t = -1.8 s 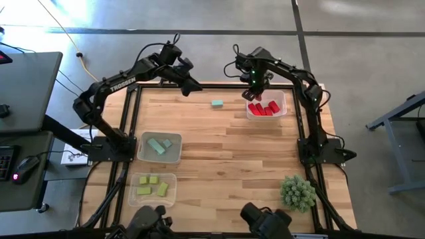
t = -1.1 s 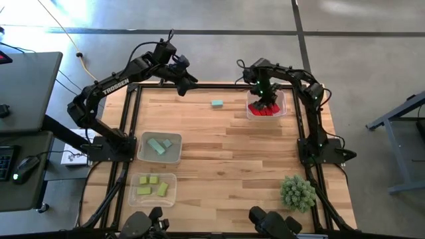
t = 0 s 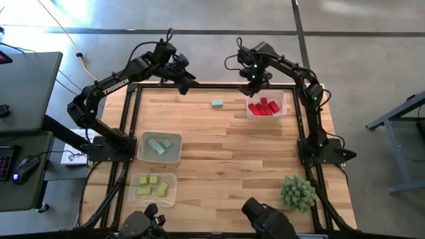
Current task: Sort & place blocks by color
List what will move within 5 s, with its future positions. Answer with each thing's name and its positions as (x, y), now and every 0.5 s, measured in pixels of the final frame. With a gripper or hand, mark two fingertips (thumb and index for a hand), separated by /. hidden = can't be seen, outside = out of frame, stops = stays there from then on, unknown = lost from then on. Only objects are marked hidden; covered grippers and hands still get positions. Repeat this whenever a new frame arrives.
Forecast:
human hand: outside outside outside (238, 227)/(235, 217) (233, 225)/(232, 215) (232, 228)/(232, 219) (232, 232)/(233, 224) (232, 236)/(233, 228) outside outside outside
robot's left gripper: (196, 79)/(198, 84) (190, 79)/(194, 85) (185, 77)/(189, 82) (185, 77)/(189, 83) (185, 77)/(189, 83) (185, 77)/(189, 83) (185, 77)/(189, 83) (184, 78)/(188, 84) (185, 80)/(189, 84) (184, 80)/(189, 84) (189, 88)/(193, 90)
robot's right gripper: (252, 98)/(257, 95) (228, 87)/(232, 83) (214, 84)/(216, 78) (216, 98)/(215, 91) (218, 103)/(218, 97) (219, 106)/(218, 100) (220, 109)/(220, 104) (221, 110)/(222, 107) (221, 108)/(222, 104) (218, 106)/(219, 102) (211, 103)/(211, 98)

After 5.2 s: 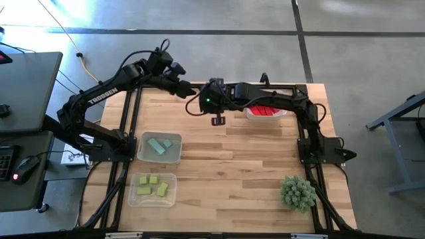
robot's left gripper: (191, 92)/(195, 93) (194, 100)/(199, 102) (195, 102)/(200, 104) (197, 102)/(199, 103) (195, 109)/(196, 109) (175, 131)/(176, 132) (165, 143)/(165, 144) (165, 146)/(166, 149) (164, 145)/(167, 150) (181, 143)/(182, 149) (176, 140)/(174, 147)
robot's right gripper: (210, 103)/(210, 99) (205, 103)/(205, 99) (201, 103)/(201, 99) (201, 104)/(201, 100) (203, 109)/(203, 98) (207, 111)/(208, 101) (207, 111)/(207, 101) (207, 110)/(208, 100) (208, 112)/(209, 102) (213, 116)/(215, 107) (211, 120)/(215, 111)

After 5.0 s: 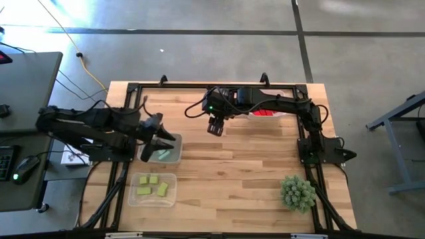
robot's left gripper: (176, 140)/(174, 147) (175, 141)/(173, 148) (171, 143)/(168, 150) (162, 137)/(160, 144) stops
robot's right gripper: (211, 120)/(215, 111) (208, 125)/(212, 116) (206, 133)/(210, 124) (212, 136)/(216, 126) (230, 120)/(233, 109) (247, 111)/(251, 102) (254, 121)/(257, 114) (258, 128)/(261, 121) (263, 127)/(265, 120) (267, 129)/(270, 122) (268, 126)/(271, 120)

